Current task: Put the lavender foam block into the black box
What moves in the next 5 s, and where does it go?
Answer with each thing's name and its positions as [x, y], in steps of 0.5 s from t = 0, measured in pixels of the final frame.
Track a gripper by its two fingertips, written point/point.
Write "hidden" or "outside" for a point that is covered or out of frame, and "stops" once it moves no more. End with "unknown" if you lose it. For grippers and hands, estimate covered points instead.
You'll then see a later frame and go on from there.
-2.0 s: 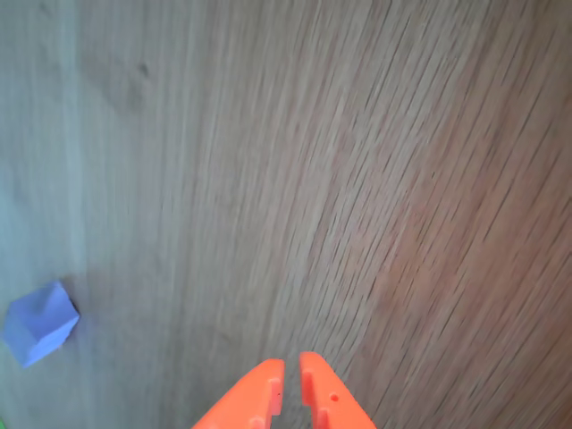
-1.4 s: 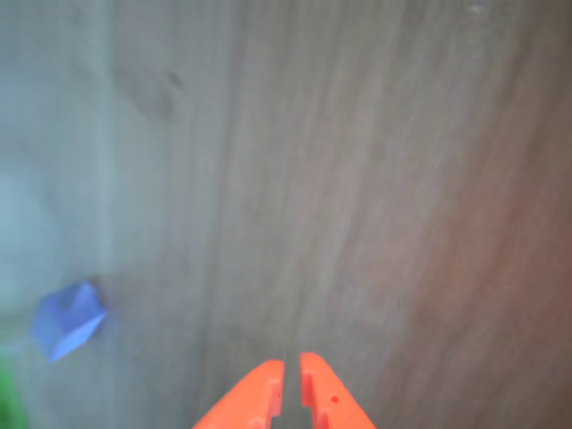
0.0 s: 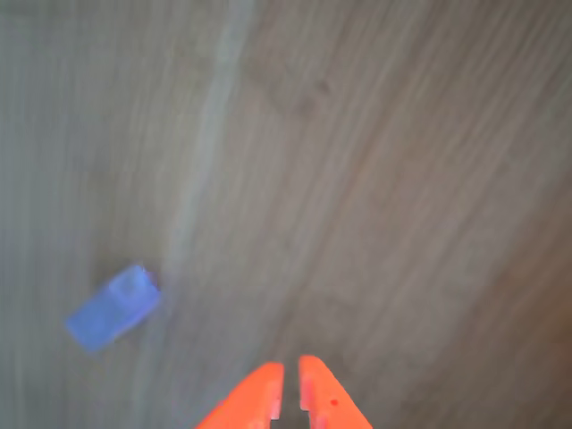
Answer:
lavender foam block: [113, 307] [118, 314] [131, 320] [174, 321] [199, 328] [206, 330] [223, 289] [258, 190] [272, 192] [281, 220] [292, 211]

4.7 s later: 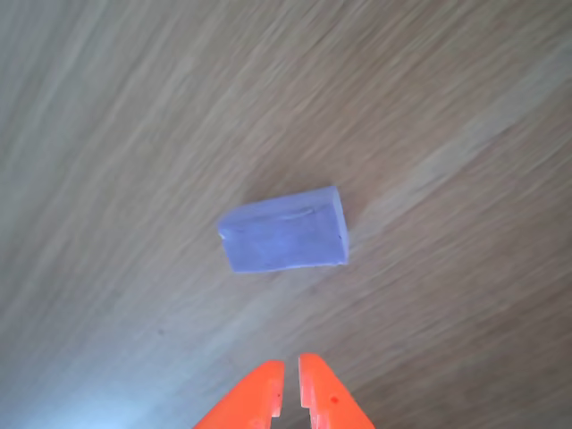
lavender foam block: [285, 231] [297, 198] [310, 166] [322, 133] [311, 175] [300, 217] [290, 258] [287, 274] [285, 289] [280, 298] [268, 298]
orange gripper: [278, 362]/[307, 355] [278, 361]/[307, 354] [279, 361]/[307, 353] [279, 360]/[307, 352] [279, 360]/[307, 352] [279, 361]/[307, 353] [279, 361]/[307, 353] [249, 357]/[307, 353] [219, 353]/[307, 352] [181, 353]/[307, 352] [131, 358]/[307, 353]

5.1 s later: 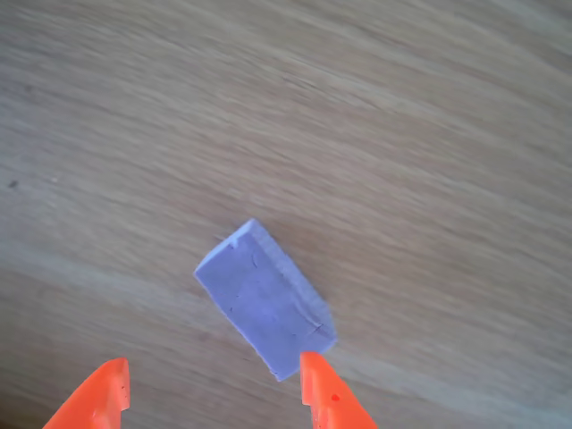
lavender foam block: [265, 298] [290, 274] [315, 249] [302, 245] [280, 247] [257, 253] [232, 278] [207, 302] [196, 332] [188, 364] [207, 370]
orange gripper: [121, 359]/[307, 353] [101, 364]/[307, 353] [82, 368]/[307, 352] [81, 368]/[307, 352] [86, 366]/[307, 352] [90, 365]/[307, 351] [95, 364]/[307, 353] [100, 364]/[307, 354] [99, 364]/[307, 354] [97, 365]/[307, 354] [127, 364]/[308, 354]

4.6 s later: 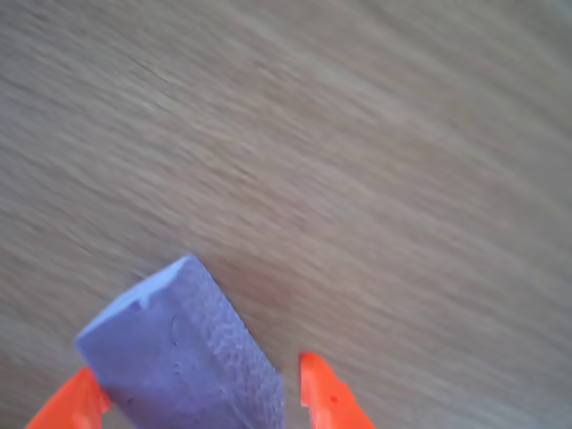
lavender foam block: [186, 371] [212, 370] [238, 368] [258, 367] [259, 367] [260, 367] [241, 372] [194, 386] [156, 398] hidden hidden
orange gripper: [97, 365]/[307, 354] [135, 363]/[308, 355] [174, 362]/[308, 355] [205, 361]/[308, 355] [205, 359]/[309, 353] [205, 358]/[310, 351] [192, 358]/[310, 351] [160, 360]/[308, 354] [144, 362]/[307, 357] [192, 362]/[307, 356] [240, 362]/[307, 355]

